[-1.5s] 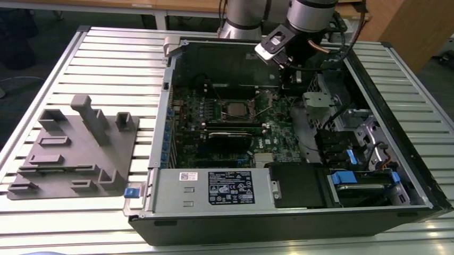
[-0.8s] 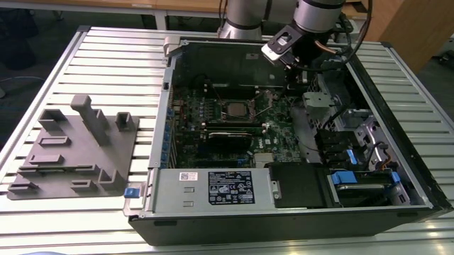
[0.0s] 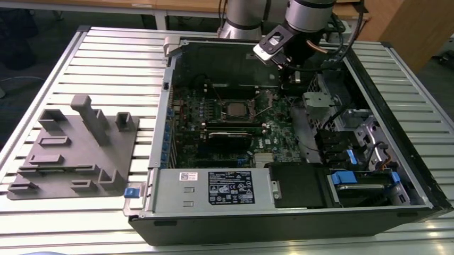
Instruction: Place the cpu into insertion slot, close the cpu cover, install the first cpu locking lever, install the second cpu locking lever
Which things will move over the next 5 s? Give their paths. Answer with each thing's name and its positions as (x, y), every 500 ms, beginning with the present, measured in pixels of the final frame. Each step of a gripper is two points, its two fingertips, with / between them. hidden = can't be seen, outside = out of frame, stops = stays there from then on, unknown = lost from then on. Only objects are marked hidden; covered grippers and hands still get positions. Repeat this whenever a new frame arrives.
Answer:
gripper: (281, 98)/(281, 98) (282, 98)/(282, 98) (282, 99)/(282, 99) (281, 101)/(280, 101) (280, 102)/(280, 102) (280, 104)/(280, 103) (278, 104)/(278, 103) (278, 104)/(278, 103) (275, 104)/(275, 103) (272, 104)/(272, 103) (267, 103)/(267, 103)

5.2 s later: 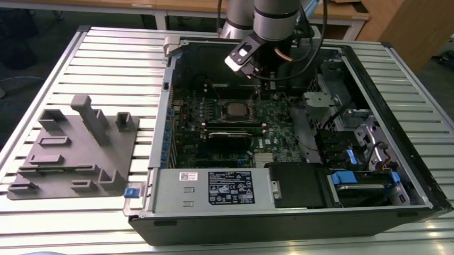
metal CPU socket cover: (253, 99) (248, 103) (242, 106) (237, 110) stops
gripper: (265, 103)/(265, 103) (261, 103)/(261, 103) (260, 103)/(260, 103) (258, 103)/(258, 103) (254, 104)/(254, 104) (254, 104)/(254, 104) (253, 104)/(253, 104) (249, 104)/(248, 104) stops

